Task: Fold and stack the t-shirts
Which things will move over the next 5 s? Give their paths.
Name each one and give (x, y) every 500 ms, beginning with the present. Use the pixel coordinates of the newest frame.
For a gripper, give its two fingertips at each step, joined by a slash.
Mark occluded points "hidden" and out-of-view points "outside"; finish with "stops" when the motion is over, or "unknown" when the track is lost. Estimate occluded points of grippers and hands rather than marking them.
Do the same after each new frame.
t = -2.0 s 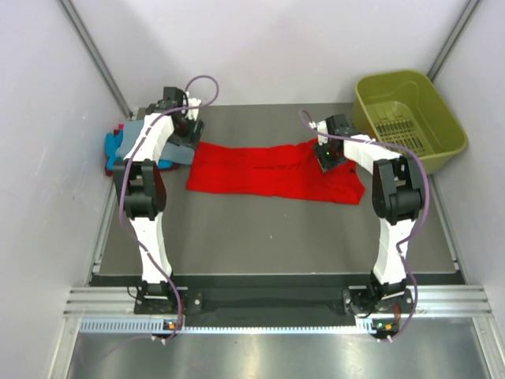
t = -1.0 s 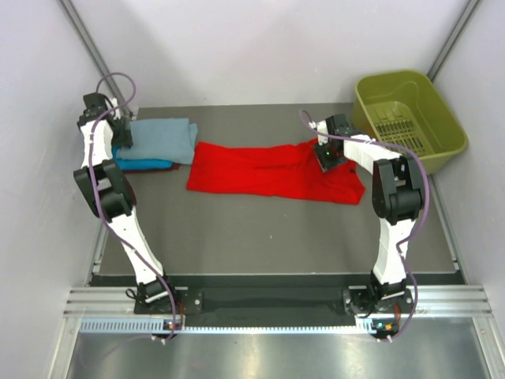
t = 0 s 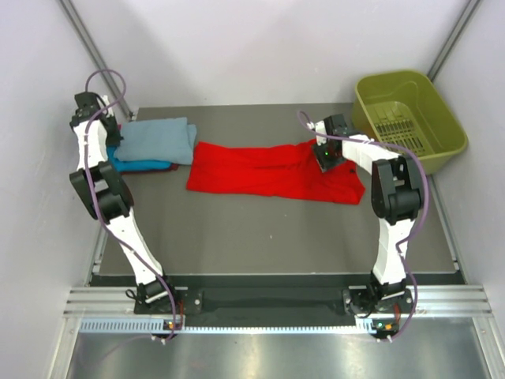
folded grey-blue t-shirt: (156, 141) (151, 143) (149, 145) (150, 147) (150, 147) (150, 147) (149, 147) (146, 146) stops
robot's left gripper: (118, 145)/(118, 145) (108, 146)/(108, 146) (101, 149)/(101, 148) (131, 124)/(154, 122) (180, 137)/(180, 137) (200, 144)/(200, 144) (193, 149)/(193, 149) (178, 150)/(178, 150) (167, 151)/(167, 151) (172, 131)/(192, 131) (193, 140)/(212, 140)
robot's right gripper: (322, 170)/(331, 166) (321, 169)/(330, 165) (321, 170)/(330, 165) (321, 170)/(329, 165) (321, 169)/(329, 165) (321, 169)/(330, 165) (321, 169)/(330, 165) (321, 169)/(330, 165) (321, 169)/(329, 165) (321, 168)/(330, 164) (327, 155)/(336, 151)

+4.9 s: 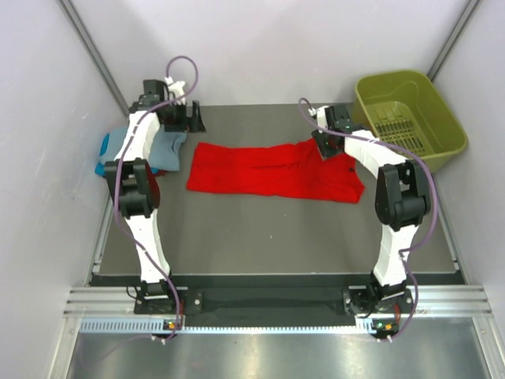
red t-shirt: (278, 171) (278, 171) (278, 170) (279, 164) (280, 159) (280, 159) (280, 159) (280, 159) (278, 159) (274, 163) (273, 165)
robot's left gripper: (187, 131)/(206, 131) (195, 149)/(214, 149) (206, 154)/(224, 155) (200, 162)/(219, 165) (198, 174)/(219, 180) (191, 134)/(212, 141) (188, 155)/(205, 159) (200, 162)/(200, 162) (200, 174)/(200, 174) (203, 196)/(203, 196) (209, 208)/(209, 208)
robot's right gripper: (325, 156)/(334, 152) (328, 159)/(338, 155) (327, 164)/(336, 160) (321, 149)/(332, 146) (317, 139)/(328, 136) (318, 141)/(329, 138) (326, 142)/(339, 140) (330, 161)/(342, 159) (327, 158)/(339, 156) (323, 143)/(335, 141) (315, 134)/(328, 130)

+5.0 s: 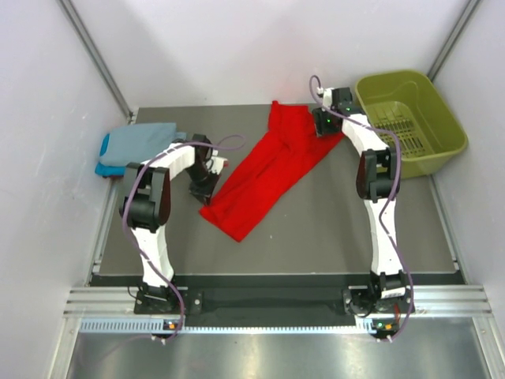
red t-shirt: (273, 165) (272, 166) (272, 166) (272, 166) (272, 166) (272, 166) (270, 172) (269, 178) stops
robot's left gripper: (209, 207)/(209, 207) (213, 187)/(220, 190) (227, 177)/(227, 177) (230, 195)/(230, 195) (231, 202)/(231, 202) (231, 202)/(231, 202) (239, 214)/(239, 214) (250, 225)/(250, 225) (254, 229)/(254, 229) (256, 220)/(256, 220) (237, 182)/(248, 194)
robot's right gripper: (316, 135)/(329, 131) (313, 132)/(326, 127) (314, 125)/(328, 120) (315, 137)/(328, 133) (313, 131)/(327, 128) (302, 140)/(316, 140) (290, 136)/(302, 137) (277, 133)/(290, 134) (283, 131)/(297, 130) (291, 125)/(308, 121) (298, 146)/(316, 143)

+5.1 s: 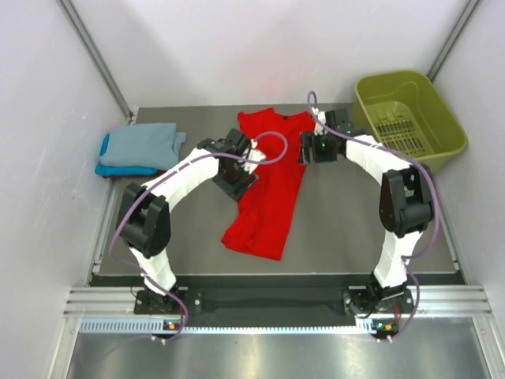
robot's left gripper: (228, 192)/(239, 202) (219, 217)/(231, 226) (230, 234)/(230, 234) (226, 245)/(226, 245) (234, 245)/(234, 245) (232, 246)/(232, 246) (231, 245)/(232, 245) (233, 220)/(240, 227) (235, 214)/(243, 217) (232, 240)/(240, 240) (234, 242)/(241, 242)
robot's right gripper: (298, 162)/(315, 160) (292, 160)/(309, 158) (289, 156)/(305, 155) (289, 152)/(304, 151) (291, 140)/(307, 139) (290, 137)/(307, 136) (293, 132)/(310, 131) (307, 110)/(328, 108) (305, 224)/(321, 233) (283, 244)/(298, 252) (279, 246)/(290, 251)

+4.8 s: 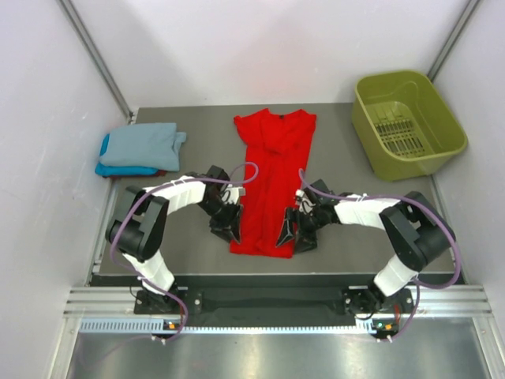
red t-shirt: (272, 180) (272, 180) (273, 175) (274, 164) (275, 155) stops
robot's left gripper: (232, 242)/(240, 242) (238, 243)/(239, 243) (241, 238)/(241, 238) (246, 212)/(246, 212) (251, 179)/(251, 179) (249, 162)/(249, 162) (250, 163)/(250, 163) (243, 152)/(251, 153) (238, 163)/(255, 164) (242, 174)/(259, 173) (242, 177)/(258, 175)
robot's right gripper: (277, 245)/(291, 252) (286, 248)/(287, 248) (291, 234)/(292, 234) (296, 201)/(296, 201) (299, 173)/(299, 173) (299, 166)/(299, 166) (300, 160)/(300, 160) (296, 156)/(311, 158) (273, 157)/(288, 155) (264, 167)/(278, 166) (264, 172)/(277, 170)

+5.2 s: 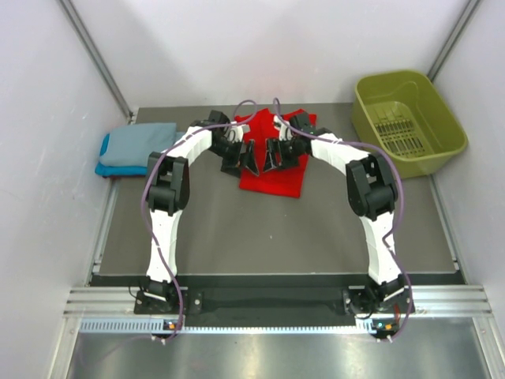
robot's right gripper: (264, 171)/(278, 169) (270, 133)/(284, 130) (268, 167)/(281, 164) (260, 172)/(273, 169) (261, 176)/(274, 173) (264, 174)/(278, 170) (275, 121)/(292, 114) (271, 177)/(284, 171) (261, 185)/(275, 179) (266, 170)/(280, 165) (267, 129)/(283, 121)

